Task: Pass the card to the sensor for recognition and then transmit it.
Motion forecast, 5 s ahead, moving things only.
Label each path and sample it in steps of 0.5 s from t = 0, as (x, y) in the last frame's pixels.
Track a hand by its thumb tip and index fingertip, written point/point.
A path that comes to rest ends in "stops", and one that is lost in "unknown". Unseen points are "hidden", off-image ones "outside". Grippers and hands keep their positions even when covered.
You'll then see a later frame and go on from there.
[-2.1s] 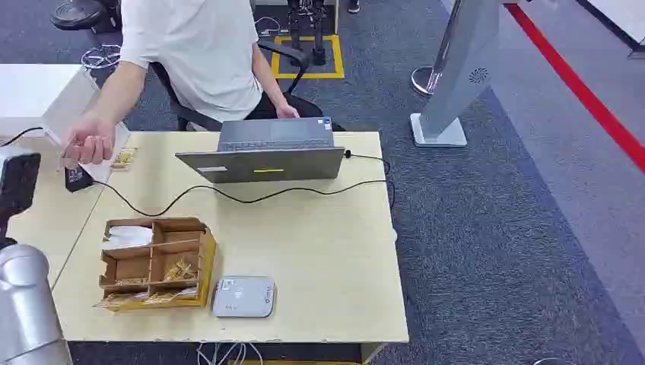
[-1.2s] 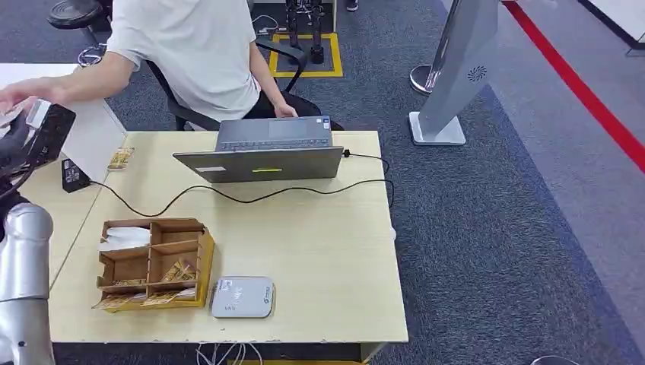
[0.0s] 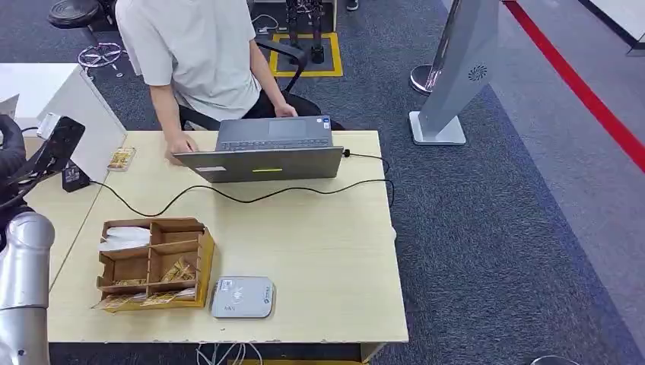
white card: (7, 107) (24, 114) (138, 164) (161, 167) (194, 204) (228, 240) (222, 249) (220, 253) (221, 265) (232, 290) (240, 299)
robot hand: (2, 116)/(0, 110) (20, 121)/(12, 112) (144, 156)/(136, 150) (161, 164)/(150, 160) (200, 201)/(195, 194) (239, 237)/(241, 228) (230, 248)/(233, 239) (228, 252)/(230, 243) (227, 265)/(230, 255) (235, 292)/(238, 282) (240, 303)/(244, 293)

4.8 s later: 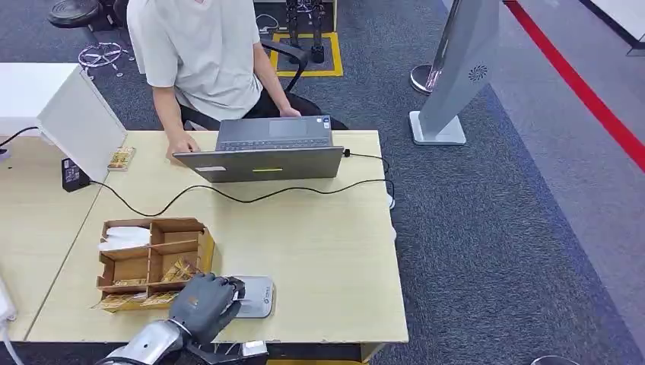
white card: (237, 298) (244, 300) (236, 255) (188, 213) (106, 111) (93, 81) (100, 93) (138, 127) (169, 154) stops
robot hand: (238, 302)/(242, 292) (243, 304)/(246, 294) (233, 263)/(234, 251) (187, 218)/(184, 208) (104, 118)/(99, 107) (91, 86)/(85, 74) (100, 98)/(95, 86) (112, 103)/(84, 54) (130, 121)/(89, 42) (185, 207)/(166, 140) (203, 255)/(201, 189)
human hand on the left: (193, 149)/(182, 161) (193, 149)/(182, 161) (193, 149)/(182, 161) (189, 148)/(178, 157) (116, 122)/(124, 157) (96, 74)/(92, 89) (102, 86)/(102, 100) (139, 120)/(135, 131) (168, 147)/(160, 156) stops

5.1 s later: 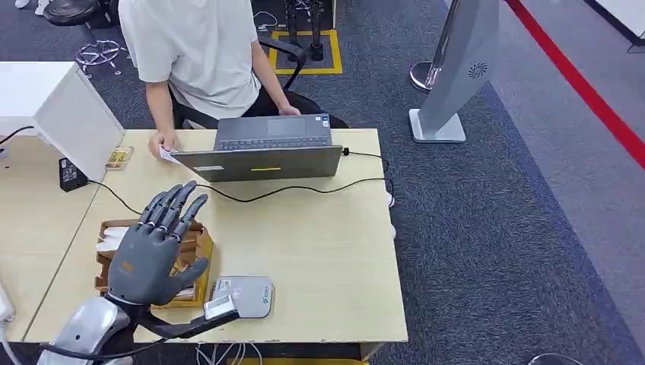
robot hand: (205, 262)/(206, 196) (205, 262)/(206, 197) (208, 279)/(206, 214) (216, 322)/(206, 253) (221, 351)/(209, 280) (210, 346)/(192, 279) (203, 336)/(174, 271) (194, 326)/(157, 265) (190, 324)/(149, 265) (189, 326)/(152, 270) (189, 328)/(160, 272)

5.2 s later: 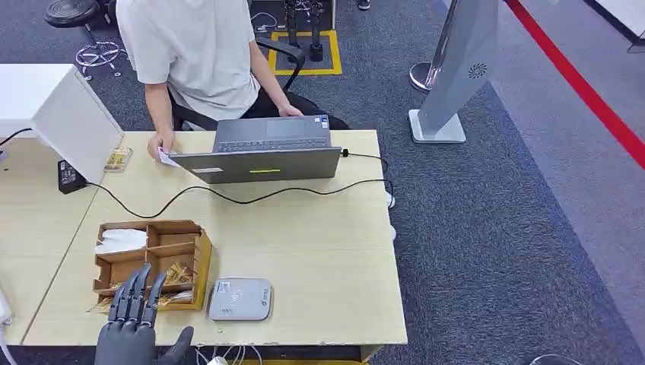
robot hand: (188, 329)/(163, 273) (188, 329)/(161, 274) (185, 339)/(159, 283) (178, 353)/(156, 297) (164, 355)/(144, 300) (149, 355)/(126, 301) (134, 355)/(108, 301) (142, 331)/(112, 281) (145, 322)/(114, 273) (149, 320)/(117, 271) (153, 319)/(122, 270)

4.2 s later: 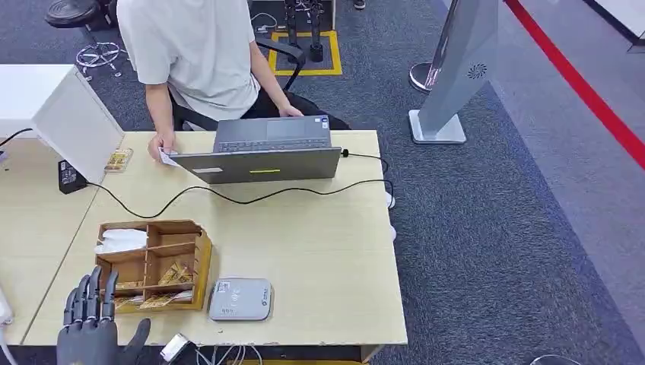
yellow packet: (123, 301) (123, 301) (123, 301) (128, 302) (142, 304) (153, 306) (147, 293) (135, 273) (110, 219) (83, 151) (83, 124)
robot hand: (146, 321)/(115, 271) (150, 320)/(119, 270) (155, 319)/(123, 270) (154, 317)/(128, 275) (148, 314)/(134, 290) (142, 312)/(140, 301) (129, 292)/(133, 282) (110, 269)/(118, 257) (86, 215)/(94, 201) (63, 145)/(69, 131) (58, 120)/(64, 109)
human hand on the left: (166, 151)/(160, 160) (166, 151)/(160, 160) (166, 151)/(160, 160) (166, 151)/(160, 160) (166, 151)/(160, 160) (166, 151)/(160, 160) (166, 151)/(160, 160) (166, 151)/(160, 160) (139, 156)/(133, 169) (102, 155)/(97, 175) (93, 126)/(87, 141)

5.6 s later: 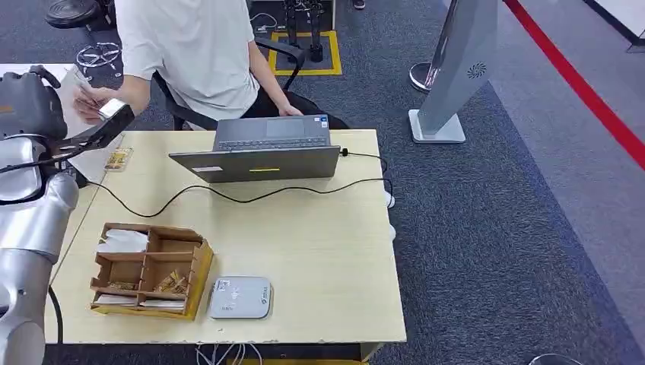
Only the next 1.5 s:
yellow packet: (83, 91) (101, 125) (119, 158) (113, 159)
robot hand: (53, 91)/(56, 83) (39, 112)/(29, 110) (24, 133)/(2, 138) outside
human hand on the left: (82, 90)/(75, 101) (110, 117)/(100, 128) (139, 145)/(126, 155) (125, 154)/(110, 167)

